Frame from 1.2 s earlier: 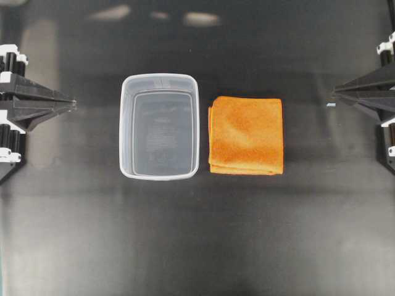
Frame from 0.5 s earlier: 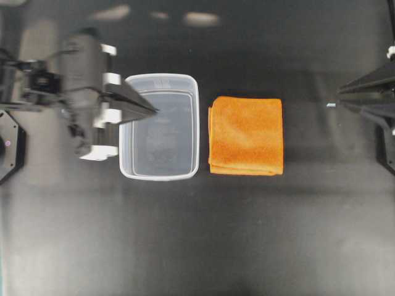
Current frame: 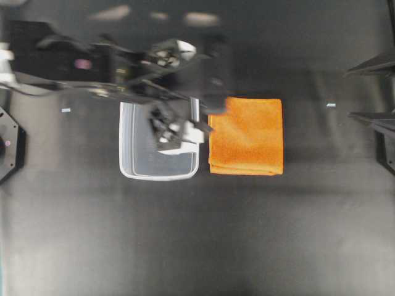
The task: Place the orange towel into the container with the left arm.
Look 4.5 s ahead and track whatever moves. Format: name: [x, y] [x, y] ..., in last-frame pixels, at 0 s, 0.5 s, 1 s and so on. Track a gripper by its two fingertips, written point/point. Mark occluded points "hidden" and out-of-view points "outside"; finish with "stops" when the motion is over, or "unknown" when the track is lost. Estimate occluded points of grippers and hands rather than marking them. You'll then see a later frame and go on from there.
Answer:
orange towel: [246, 136] [246, 137] [245, 137] [247, 138] [219, 125] [178, 115] [163, 118] [161, 122] [162, 127] [162, 129]
robot's left gripper: [210, 89]/[211, 132] [243, 113]/[242, 155] [242, 126]/[240, 164] [243, 143]/[242, 149] [232, 116]/[231, 123] [160, 109]/[160, 115] [155, 111]/[154, 118] [154, 92]/[150, 137] [151, 69]/[149, 122] unknown
robot's right gripper: [356, 117]/[352, 65] [389, 109]/[384, 53] [394, 110]/[388, 54] [394, 111]/[388, 55] [394, 111]/[388, 55] outside/[391, 53] stops

